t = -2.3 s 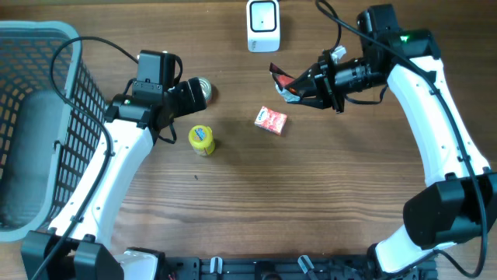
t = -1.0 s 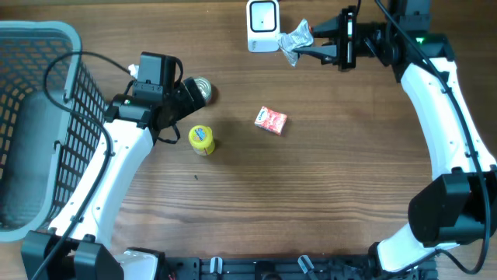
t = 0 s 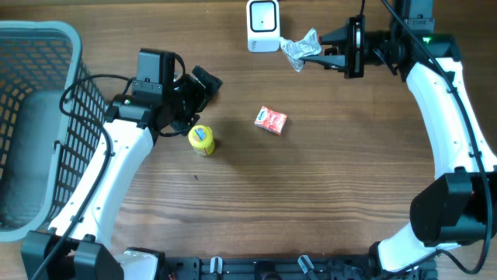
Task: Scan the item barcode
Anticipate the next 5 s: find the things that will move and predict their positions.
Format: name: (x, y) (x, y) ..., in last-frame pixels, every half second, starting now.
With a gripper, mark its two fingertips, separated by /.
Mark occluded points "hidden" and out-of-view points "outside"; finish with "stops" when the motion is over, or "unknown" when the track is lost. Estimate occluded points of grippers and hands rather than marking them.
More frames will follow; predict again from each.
black and red foil pouch: (301, 49) (309, 38) (317, 27) (325, 16) (302, 20) (277, 18) (262, 25) (260, 33) (261, 35) hidden hidden
robot's left gripper: (198, 114)/(220, 83) (199, 115)/(220, 84) (198, 116)/(220, 85) (195, 118)/(217, 87) (172, 109)/(200, 83) (159, 104)/(189, 79) (154, 104)/(185, 79) (154, 104)/(185, 79) (154, 105)/(185, 80) (154, 106)/(185, 81) (154, 110)/(185, 85)
robot's right gripper: (301, 47)/(301, 56) (323, 45)/(322, 53) (321, 47)/(320, 54) (323, 22)/(322, 30) (289, 27)/(295, 28) (272, 27)/(277, 29) (259, 38)/(263, 40) (255, 50)/(259, 54) (259, 48)/(264, 51) (417, 87)/(422, 91) (470, 147)/(477, 158)

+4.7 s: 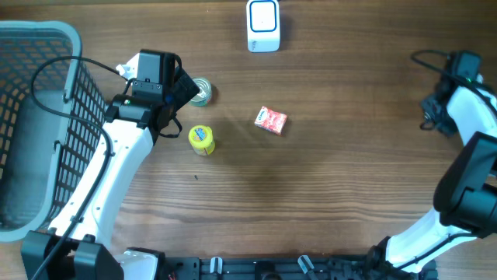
small red and white packet: (271, 120) (271, 120) (271, 120) (271, 120) (271, 120) (272, 122) (269, 130) (261, 142) (251, 111) (248, 44) (255, 16)
robot's left gripper: (154, 107)/(185, 82) (154, 110)/(185, 86) (151, 100)/(184, 78) (144, 107)/(175, 85) (144, 108)/(176, 87) stops
robot's right gripper: (441, 118)/(446, 123) (463, 137)/(482, 169) (419, 95)/(447, 123) (267, 106)/(299, 117) (257, 106)/(290, 116) (257, 113)/(290, 123) (264, 118)/(282, 125) (258, 137)/(277, 143) (238, 125)/(256, 133) (247, 24)/(264, 24) (251, 24)/(266, 21)

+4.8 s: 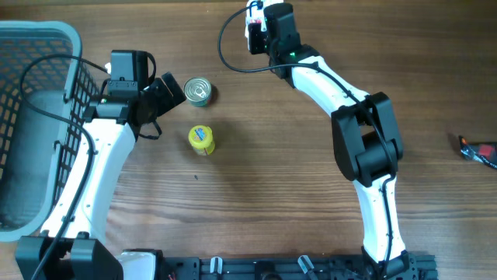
small red and white packet: (255, 20) (256, 10) (261, 10) (266, 11) hidden (476, 125) (477, 124) stops
robot's left gripper: (143, 110)/(176, 90) (143, 110)/(176, 90) (143, 110)/(176, 90) (143, 112)/(176, 92) (143, 114)/(176, 94) (145, 117)/(179, 98) (148, 91)/(188, 85) (88, 103)/(141, 96) (44, 155)/(88, 121) (53, 161)/(97, 128) (54, 161)/(97, 128)
robot's right gripper: (250, 27)/(264, 25) (252, 10)/(267, 7) (253, 4)/outside (260, 19)/(276, 14) (407, 34)/(432, 37) (464, 121)/(495, 145) (429, 63)/(465, 83) (282, 75)/(317, 86) (196, 128)/(232, 127) (180, 140)/(214, 139) (190, 141)/(213, 138)

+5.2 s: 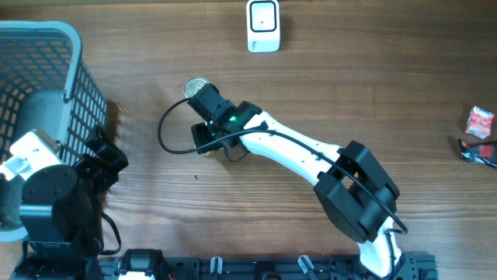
yellow plastic bottle: (205, 142) hidden hidden hidden hidden hidden (234, 124) (232, 130) (244, 133) (256, 135) (263, 137)
robot's left gripper: (54, 162)/(98, 129) (54, 162)/(98, 130) (55, 163)/(98, 131) (55, 163)/(99, 131) (58, 163)/(102, 131) (63, 162)/(106, 132) (65, 161)/(108, 130) (67, 160)/(110, 130) (71, 159)/(114, 130) (71, 159)/(114, 130) (73, 166)/(117, 138)
robot's right gripper: (198, 142)/(217, 137) (222, 149)/(235, 127) (250, 139)/(259, 110) (233, 151)/(257, 122) (210, 122)/(246, 135) (219, 113)/(234, 147) (231, 114)/(238, 136) (225, 119)/(244, 129) (251, 142)/(276, 123) (243, 139)/(277, 131) (245, 140)/(278, 138)

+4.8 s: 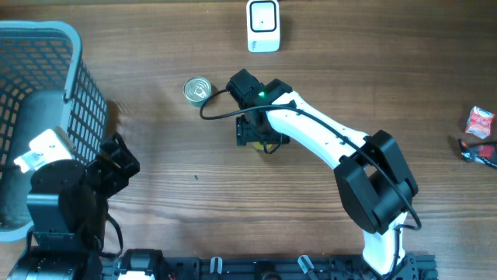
yellow plastic bottle: (263, 137) (262, 137) (262, 137) (263, 136) (266, 138) (266, 142) (250, 104) (246, 47) (254, 5) (270, 6) (273, 9)
robot's left gripper: (73, 164)/(116, 136) (73, 166)/(117, 138) (73, 166)/(117, 138) (74, 168)/(117, 140) (74, 168)/(117, 140) (74, 168)/(118, 140) (74, 168)/(118, 140) (74, 167)/(117, 139) (82, 157)/(125, 130) stops
robot's right gripper: (246, 139)/(275, 138) (249, 135)/(284, 134) (244, 138)/(279, 138) (254, 141)/(277, 140) (257, 141)/(276, 139) (256, 145)/(277, 144) (237, 119)/(258, 117) (241, 24)/(262, 17) (244, 9)/(263, 3) (269, 13)/(288, 7) (282, 26)/(301, 20)

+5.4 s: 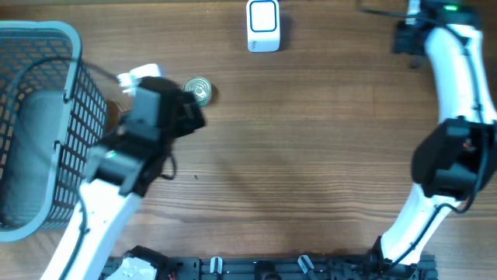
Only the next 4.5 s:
yellow plastic bottle: hidden (468, 86) (455, 102) stops
small tin can: (198, 92) hidden hidden hidden (198, 92) (205, 95) (223, 104) (241, 112) (262, 133) (283, 157)
robot's left gripper: (147, 114)/(190, 100) (193, 115)/(235, 111) (192, 116)/(235, 112) (167, 99)/(207, 90) (175, 88)/(209, 93) (186, 92)/(218, 97) (190, 95)/(213, 97) (218, 112)/(241, 118) (261, 157)/(279, 185) (249, 147)/(277, 172)
robot's right gripper: (401, 45)/(424, 46) (459, 82)/(479, 93) (435, 98)/(466, 119) (451, 22)/(495, 49) (415, 34)/(459, 58) (415, 34)/(458, 58) (415, 34)/(458, 58) (415, 34)/(458, 58) (415, 34)/(459, 57) (411, 37)/(456, 57)

